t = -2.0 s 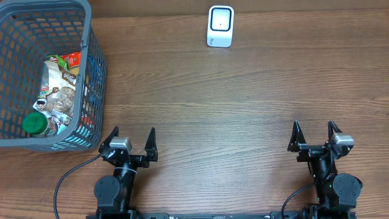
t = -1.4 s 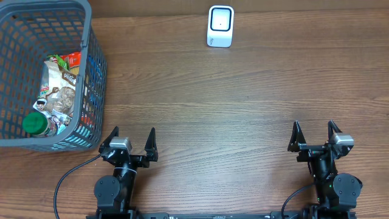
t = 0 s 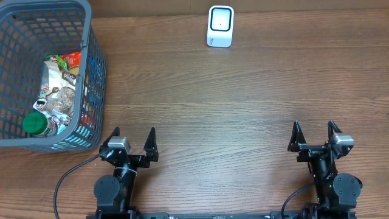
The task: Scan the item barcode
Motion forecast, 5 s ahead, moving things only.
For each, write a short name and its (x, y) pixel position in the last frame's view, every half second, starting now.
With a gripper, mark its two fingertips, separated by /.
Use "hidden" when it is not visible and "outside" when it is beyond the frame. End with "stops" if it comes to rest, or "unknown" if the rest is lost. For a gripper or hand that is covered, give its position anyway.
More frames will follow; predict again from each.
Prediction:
beige snack pouch: (58, 92) (58, 92) (58, 92) (58, 92) (58, 92) (58, 92) (58, 92) (59, 93) (60, 94) (59, 93) (45, 87)
robot's left gripper: (122, 129)/(152, 130) (77, 139)/(116, 133) (8, 84)/(55, 60) outside/(10, 34) (29, 72)/(60, 60) (49, 82)/(77, 73) (55, 88)/(82, 80) (67, 99)/(92, 92) (76, 97)/(81, 96) (78, 100)/(79, 99) (50, 75)/(52, 74)

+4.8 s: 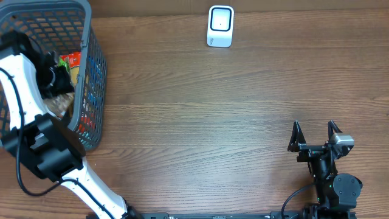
beige snack pouch: (56, 90) (29, 82) (138, 66) (190, 101) (206, 119) (208, 123) stops
robot's left gripper: (68, 90)/(70, 90) (40, 58)/(42, 58) (155, 55)/(157, 56) (214, 104)/(216, 105) (224, 124)/(226, 125) (212, 117)/(233, 131) (204, 66)/(236, 86) (18, 63)/(72, 51) outside/(32, 57) (13, 77)/(48, 59) (14, 68)/(48, 52)

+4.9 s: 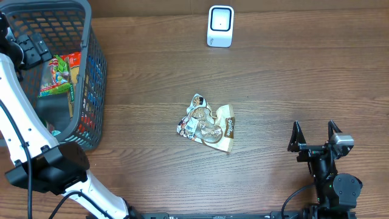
green candy bag: (56, 77) (56, 77) (56, 77) (56, 77) (56, 77) (57, 76) (57, 77) (57, 78) (45, 69) (86, 48) (164, 55)
robot's left gripper: (13, 71)/(47, 54) (28, 72)/(60, 60) (38, 73)/(67, 63) (50, 78)/(76, 70) (48, 74)/(74, 68) (53, 75)/(73, 70) (62, 73)/(63, 73) (63, 79)/(63, 79) (43, 65)/(44, 64) (78, 35)/(79, 35) (185, 51)/(185, 51)

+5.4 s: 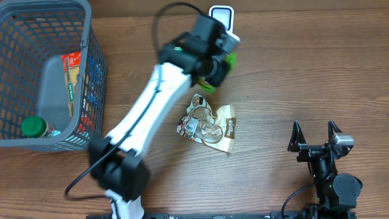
green candy bag: (217, 71) (239, 102) (244, 113) stops
robot's left gripper: (224, 74)/(224, 74) (243, 97)/(253, 106) (228, 77)/(252, 97) (93, 44)/(136, 49) (14, 79)/(54, 64) (20, 81)/(53, 65) (43, 78)/(71, 68) (73, 79)/(99, 72) (70, 84)/(96, 76) (65, 88)/(91, 79) (65, 90)/(90, 80)

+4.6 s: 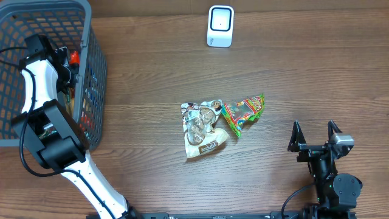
spaghetti pack with red ends: (77, 91) (76, 92) (75, 92) (75, 92) (75, 92) (74, 93) (74, 93) (74, 93) (71, 96) (68, 96) (67, 96)
blue snack packet: (91, 83) (91, 83) (91, 83) (91, 83) (91, 83) (91, 83) (90, 83) (89, 83) (84, 82) (80, 83) (78, 85)
robot's left gripper: (65, 88)/(91, 79) (64, 90)/(88, 80) (50, 86)/(76, 75) (51, 85)/(77, 74) (58, 88)/(83, 77) (64, 93)/(87, 82) (65, 94)/(88, 84) (65, 96)/(87, 85) (60, 97)/(82, 85) (54, 103)/(74, 90) (60, 99)/(68, 93)

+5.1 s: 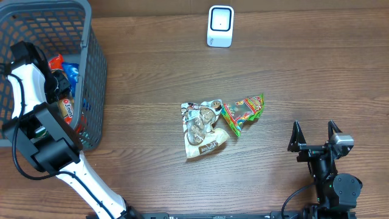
robot's left gripper: (60, 98)/(66, 94) (62, 95)/(65, 94) (23, 61)/(23, 61) (22, 77)/(46, 63) (47, 97)/(73, 83) (45, 99)/(71, 85) (41, 99)/(66, 84) (46, 98)/(70, 83) (56, 101)/(78, 88) (67, 95)/(72, 92) (68, 93)/(71, 91)

